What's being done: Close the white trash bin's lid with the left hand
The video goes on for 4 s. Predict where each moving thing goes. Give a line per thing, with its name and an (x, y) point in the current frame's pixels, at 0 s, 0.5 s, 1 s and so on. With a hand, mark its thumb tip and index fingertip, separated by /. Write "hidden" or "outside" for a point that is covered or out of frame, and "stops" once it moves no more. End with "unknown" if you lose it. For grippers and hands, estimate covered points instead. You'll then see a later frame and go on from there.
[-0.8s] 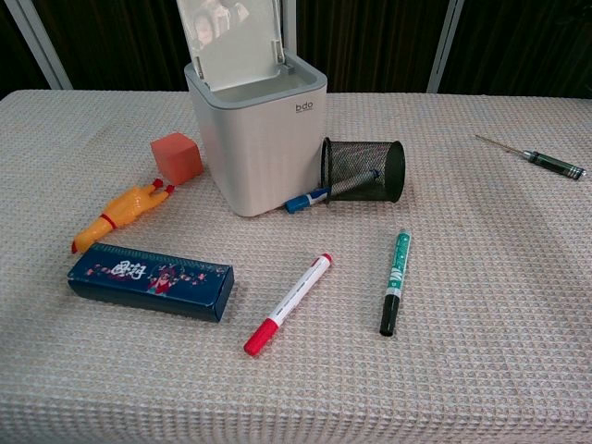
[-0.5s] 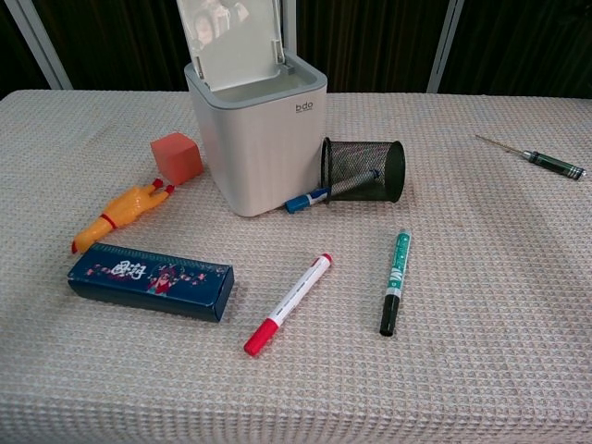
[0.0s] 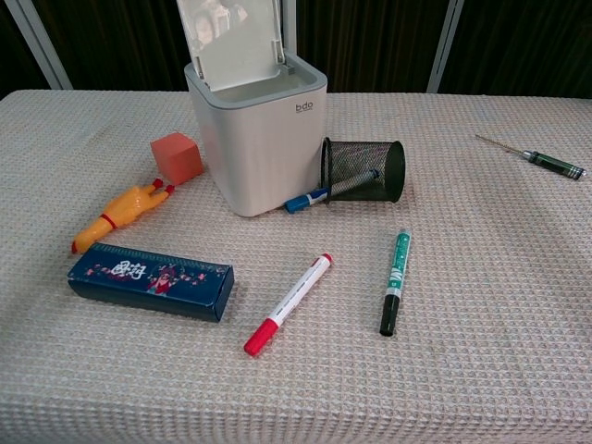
white trash bin lid: (235, 35) (235, 35) (235, 35) (235, 35) (237, 34) (249, 46) (257, 65) (256, 76) (255, 75)
left robot hand: outside outside outside outside outside outside (254, 77)/(248, 64) (259, 105)/(253, 82) (254, 103)/(248, 82)

